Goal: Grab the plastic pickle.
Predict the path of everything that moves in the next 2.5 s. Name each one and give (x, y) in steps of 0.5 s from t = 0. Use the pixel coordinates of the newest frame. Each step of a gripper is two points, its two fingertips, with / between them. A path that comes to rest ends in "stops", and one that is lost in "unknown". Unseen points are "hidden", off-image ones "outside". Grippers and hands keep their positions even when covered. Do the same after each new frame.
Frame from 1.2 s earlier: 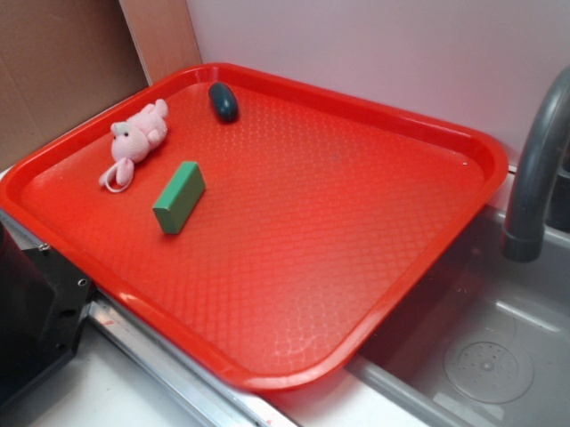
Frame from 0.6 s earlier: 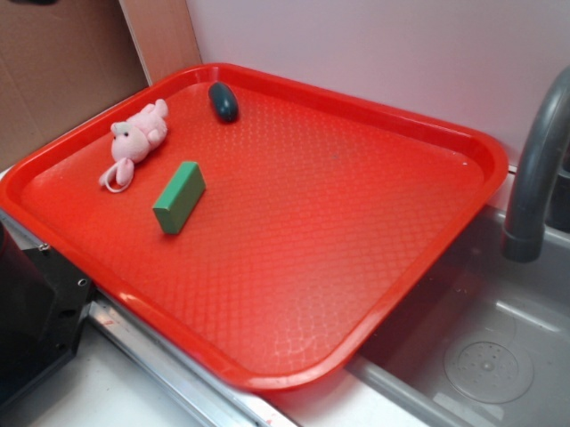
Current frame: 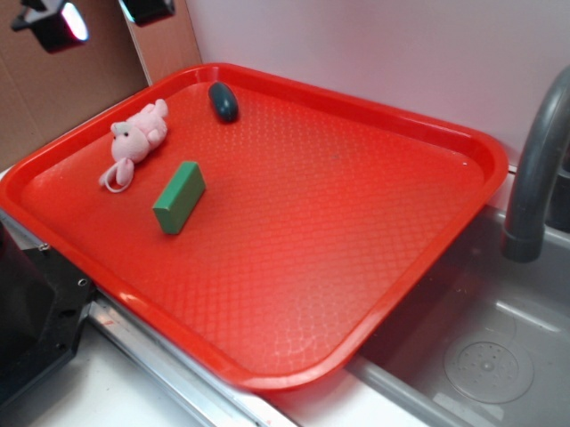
dark green plastic pickle: (224, 101) (224, 101) (224, 101) (215, 93) (200, 80) (185, 67)
robot's right gripper: (87, 53)/(157, 31) (146, 87)/(204, 64) (191, 99)/(244, 82) (201, 114)/(251, 100) (206, 114)/(241, 104) (177, 83)/(217, 76)

